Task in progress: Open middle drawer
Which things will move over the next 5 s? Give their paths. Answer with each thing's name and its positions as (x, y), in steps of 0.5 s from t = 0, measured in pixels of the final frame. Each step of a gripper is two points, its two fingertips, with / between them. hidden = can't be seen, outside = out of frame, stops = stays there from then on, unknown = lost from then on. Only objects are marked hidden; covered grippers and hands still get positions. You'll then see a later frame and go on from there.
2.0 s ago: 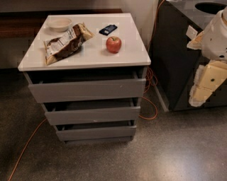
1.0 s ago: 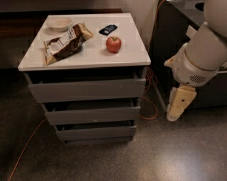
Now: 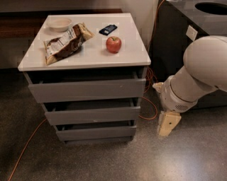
robot gripper: (154, 86)/(161, 137) (146, 90)/(151, 137) (133, 94)/(134, 136) (123, 96)/(122, 135) (115, 101)/(113, 137) (108, 105)/(106, 139) (106, 106)/(105, 139) (105, 105)/(104, 136) (105, 103)/(104, 132) (104, 102)/(104, 128) (104, 103)/(103, 124)

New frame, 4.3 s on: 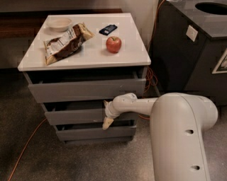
gray wooden drawer: (93, 112) (93, 112) (93, 112) (92, 114) (92, 115) (92, 116) stops
robot gripper: (104, 101)/(104, 129) (104, 102)/(103, 125) (103, 106)/(102, 120) (103, 110)/(102, 122) (103, 113)/(102, 123) (102, 114)/(102, 125) (102, 115)/(102, 125) (102, 116)/(102, 127) (102, 116)/(102, 127) (101, 116)/(101, 129) (100, 113)/(100, 140)

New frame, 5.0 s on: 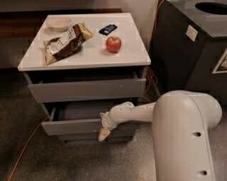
gray wooden drawer: (91, 117) (91, 119) (91, 120) (91, 121) stops
robot gripper: (100, 113)/(100, 140) (99, 119)/(96, 138) (98, 122)/(95, 135) (97, 124)/(96, 133) (97, 124)/(96, 133) (97, 124)/(96, 133) (96, 124)/(95, 135) (96, 118)/(94, 137) (98, 103)/(94, 138) (97, 107)/(94, 124) (97, 112)/(96, 115)

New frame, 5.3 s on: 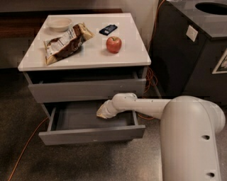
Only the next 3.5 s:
gray wooden drawer: (92, 122) (92, 122) (92, 122) (92, 123) (92, 125) (92, 127) (92, 129) (92, 131)
robot gripper: (98, 113)/(97, 116) (98, 116)/(97, 119) (97, 121)/(96, 123) (95, 124)/(95, 126) (94, 128)/(94, 130) (94, 133)/(93, 135) (93, 137)/(92, 139) (92, 140)/(92, 142)

